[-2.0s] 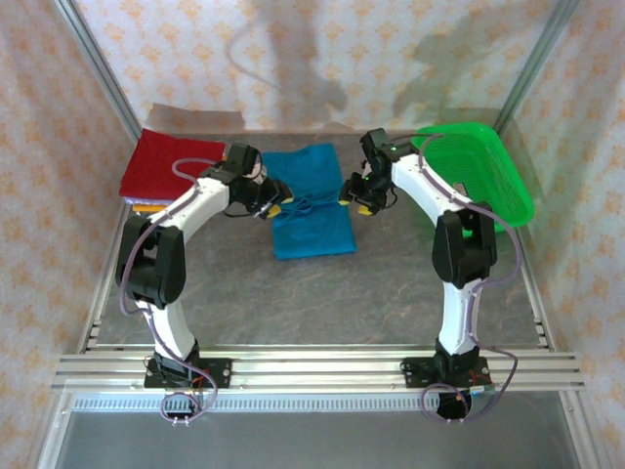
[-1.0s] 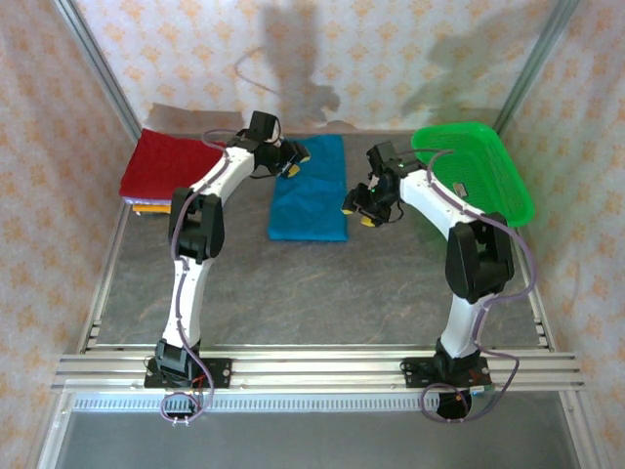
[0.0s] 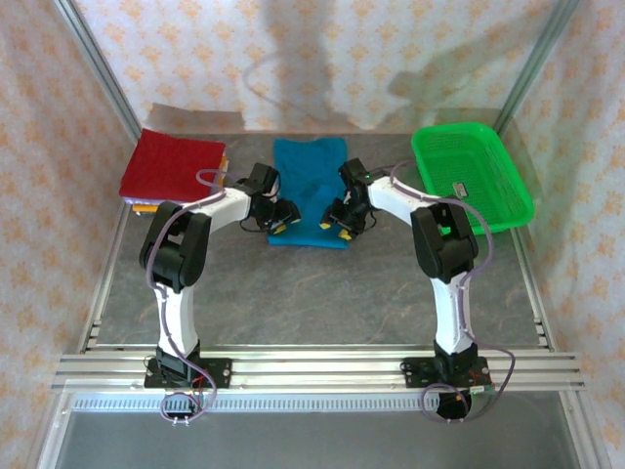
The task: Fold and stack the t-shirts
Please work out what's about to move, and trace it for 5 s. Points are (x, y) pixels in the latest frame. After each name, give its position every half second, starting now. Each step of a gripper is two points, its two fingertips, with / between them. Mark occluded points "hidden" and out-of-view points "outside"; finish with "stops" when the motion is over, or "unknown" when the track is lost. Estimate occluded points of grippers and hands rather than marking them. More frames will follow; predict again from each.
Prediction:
teal t-shirt: (309, 193) (317, 214) (325, 235) (332, 251) (332, 251) (332, 250) (335, 254) (338, 260) (341, 265) (343, 256) (345, 247)
robot's left gripper: (284, 227)/(297, 220) (284, 287)/(299, 280) (271, 304)/(285, 298) (279, 306)/(288, 302) (280, 302)/(288, 299) (276, 297)/(284, 293) (289, 298)/(289, 298) (296, 323)/(296, 323) (307, 306)/(307, 306) (307, 265)/(308, 264) (309, 220)/(309, 220)
robot's right gripper: (325, 229)/(340, 237) (341, 303)/(359, 309) (360, 319)/(375, 328) (353, 314)/(364, 321) (355, 313)/(359, 316) (359, 312)/(360, 313) (363, 314)/(364, 314) (370, 330)/(370, 330) (379, 309)/(379, 309) (382, 268)/(382, 268) (372, 211)/(372, 211)

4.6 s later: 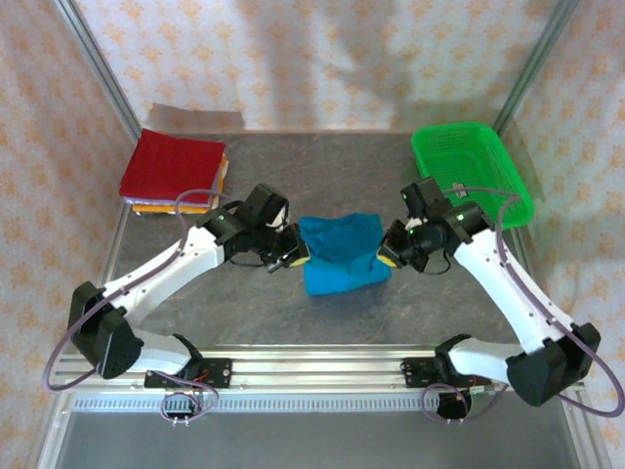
teal t-shirt: (344, 254) (343, 243) (337, 223) (334, 223) (334, 225) (335, 239) (334, 243) (334, 243) (337, 244) (342, 244) (338, 238)
robot's left gripper: (307, 258)/(307, 258) (307, 217)/(307, 217) (287, 223)/(287, 223) (278, 217)/(288, 212) (328, 253)/(339, 249) (313, 261)/(326, 258) (281, 235)/(298, 232) (284, 243)/(305, 237) (287, 251)/(310, 246) (304, 253)/(321, 252) (314, 250)/(316, 250)
robot's right gripper: (383, 258)/(383, 258) (366, 200)/(366, 200) (348, 178)/(356, 183) (354, 191)/(368, 200) (351, 214)/(363, 224) (352, 238)/(366, 248) (345, 228)/(360, 239) (359, 210)/(374, 221) (367, 208)/(384, 217) (370, 214)/(387, 223) (379, 216)/(396, 226)

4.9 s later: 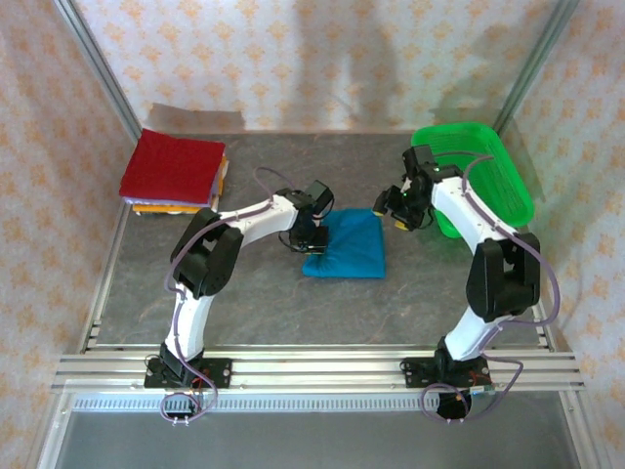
teal t-shirt: (347, 244) (304, 213) (261, 180) (231, 160) (208, 149) (203, 152) (211, 151) (205, 155) (199, 155) (200, 153) (196, 149)
robot's left gripper: (315, 252)/(317, 251) (284, 208)/(285, 208) (240, 162)/(242, 163) (225, 146)/(226, 146) (187, 137)/(188, 137) (183, 146)/(185, 146) (193, 142)/(195, 142) (181, 149)/(182, 149) (177, 145)/(179, 146) stops
robot's right gripper: (378, 213)/(395, 223) (382, 224)/(400, 234) (380, 229)/(398, 239) (380, 229)/(398, 239) (378, 224)/(396, 233) (373, 220)/(391, 230) (372, 221)/(390, 230) (371, 215)/(390, 224) (368, 214)/(386, 223) stops

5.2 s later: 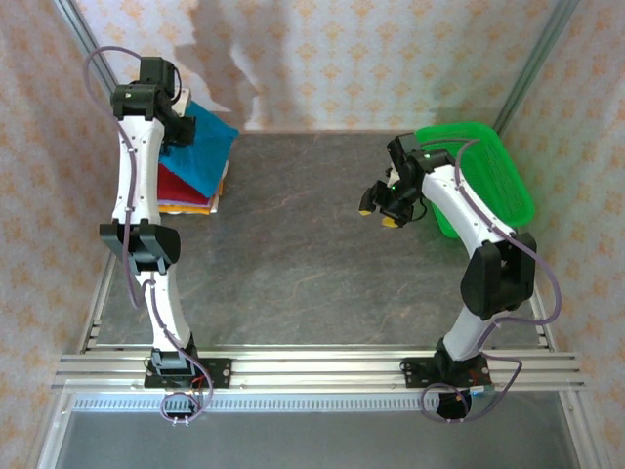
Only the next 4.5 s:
teal t-shirt: (194, 148) (194, 150) (187, 156) (179, 160) (175, 161) stops
robot's left gripper: (178, 140)/(180, 140) (175, 143)/(177, 144) (157, 147)/(159, 147) (148, 156)/(150, 156) (135, 159)/(153, 162) (103, 155)/(129, 160) (126, 144)/(170, 143) (180, 217)/(217, 216) (180, 230)/(215, 225) (179, 220)/(214, 214)
robot's right gripper: (364, 214)/(383, 222) (364, 213)/(383, 222) (363, 206)/(382, 214) (360, 204)/(379, 213) (360, 205)/(379, 213) (361, 205)/(381, 214) (382, 205)/(416, 219) (414, 218)/(450, 225) (434, 223)/(468, 235) (428, 218)/(462, 228)

